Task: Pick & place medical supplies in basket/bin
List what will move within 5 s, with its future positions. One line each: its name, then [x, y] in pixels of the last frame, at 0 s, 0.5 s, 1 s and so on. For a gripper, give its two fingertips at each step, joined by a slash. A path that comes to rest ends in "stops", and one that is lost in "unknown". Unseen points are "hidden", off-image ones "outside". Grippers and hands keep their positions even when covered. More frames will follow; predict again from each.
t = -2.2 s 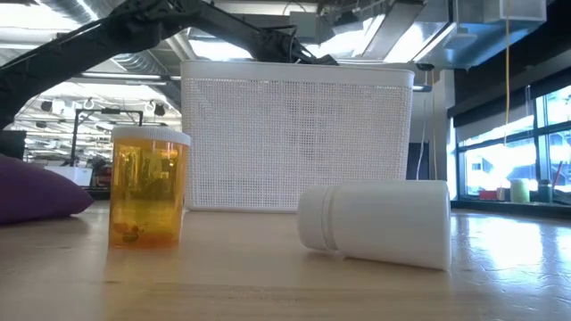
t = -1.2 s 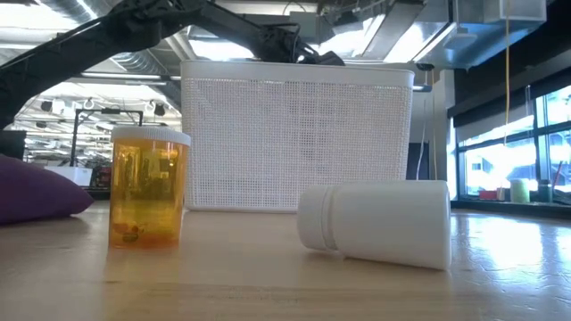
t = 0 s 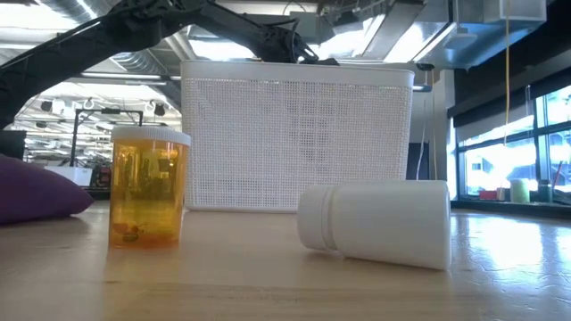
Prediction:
robot's left gripper: [325, 170]/[323, 171] [325, 170]/[322, 171] [324, 160]/[323, 165] [310, 42]/[313, 32] [259, 6]/outside [200, 8]/outside [190, 41]/[186, 24] stops

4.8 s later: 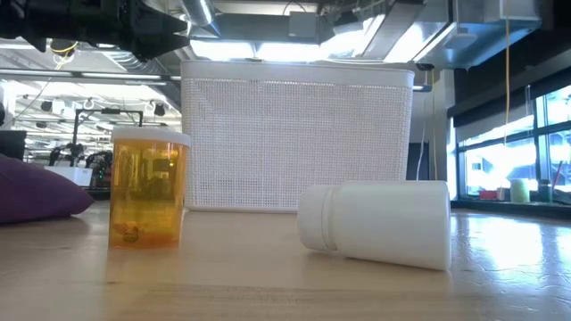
robot's left gripper: [190, 40]/[187, 26] [191, 41]/[187, 28] [193, 44]/[189, 33] stops
robot's right gripper: outside outside outside outside outside outside outside [401, 121]/[397, 122] outside [291, 77]/[294, 79] [294, 133]/[299, 136]

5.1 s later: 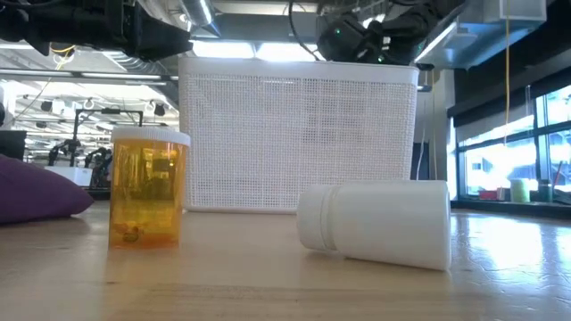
robot's right gripper: [299, 142]/[304, 145] [297, 140]/[301, 143] [297, 141]/[306, 148] [296, 141]/[310, 150] [265, 13]/[272, 30] outside outside [316, 102]/[338, 135] [299, 108]/[326, 144] [280, 83]/[319, 141] [285, 163]/[314, 186]

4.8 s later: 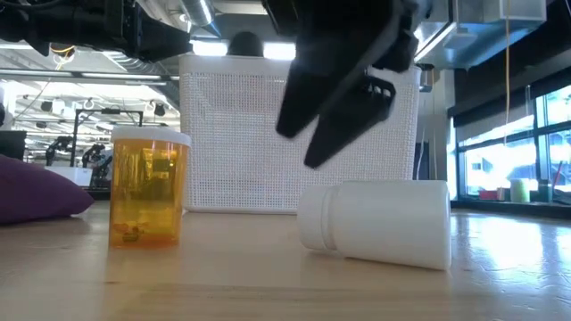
white plastic pill bottle: [375, 225] [364, 199] [353, 173] [346, 158] hidden hidden hidden hidden hidden hidden hidden
robot's left gripper: [193, 46]/[190, 37] [193, 46]/[190, 37] [193, 46]/[190, 37] [193, 48]/[190, 39] [193, 48]/[190, 39] [193, 49]/[190, 40] [193, 52]/[190, 44] [191, 56]/[192, 49] stops
robot's right gripper: [276, 109]/[307, 147] [309, 210]/[333, 221] [313, 211]/[326, 218] [252, 18]/[266, 56] outside outside [292, 54]/[299, 59] [307, 106]/[318, 110] [298, 94]/[310, 99] [283, 65]/[294, 72] [278, 115]/[292, 119]

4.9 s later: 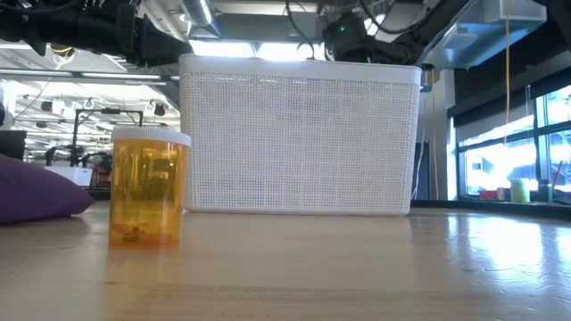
white mesh basket: [299, 136] [312, 135] stops
robot's left gripper: [191, 56]/[192, 49] [191, 56]/[192, 50] [191, 56]/[192, 50] [191, 56]/[192, 50] [191, 56]/[192, 50] [191, 56]/[192, 50] [191, 56]/[192, 49] [192, 57]/[192, 44] [213, 15]/outside [212, 32]/[145, 4] [209, 90]/[132, 72]
robot's right gripper: [278, 108]/[291, 113] [279, 147]/[294, 151] [307, 160]/[323, 161] [309, 166]/[326, 168] [303, 163]/[326, 166] [294, 98]/[318, 103] outside outside outside stops

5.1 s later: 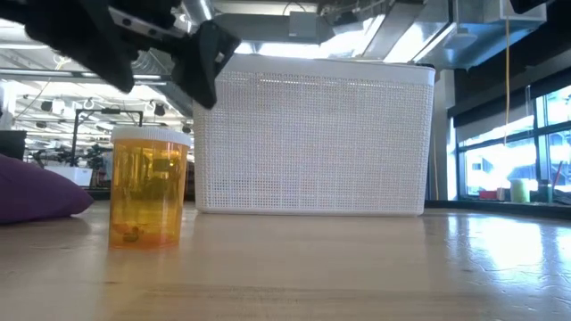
orange pill bottle with white cap: [149, 187] [149, 187] [149, 187] [149, 187] [180, 145] [257, 41] [308, 7] [332, 41] hidden hidden hidden
robot's left gripper: [208, 103]/[131, 88] [193, 142]/[102, 129] [197, 163]/[106, 157] [196, 167]/[105, 161] [191, 166]/[118, 162] [241, 40]/[189, 20] outside [324, 22]/[328, 18] [351, 101]/[356, 99] [355, 153]/[360, 154] [354, 163]/[358, 164]

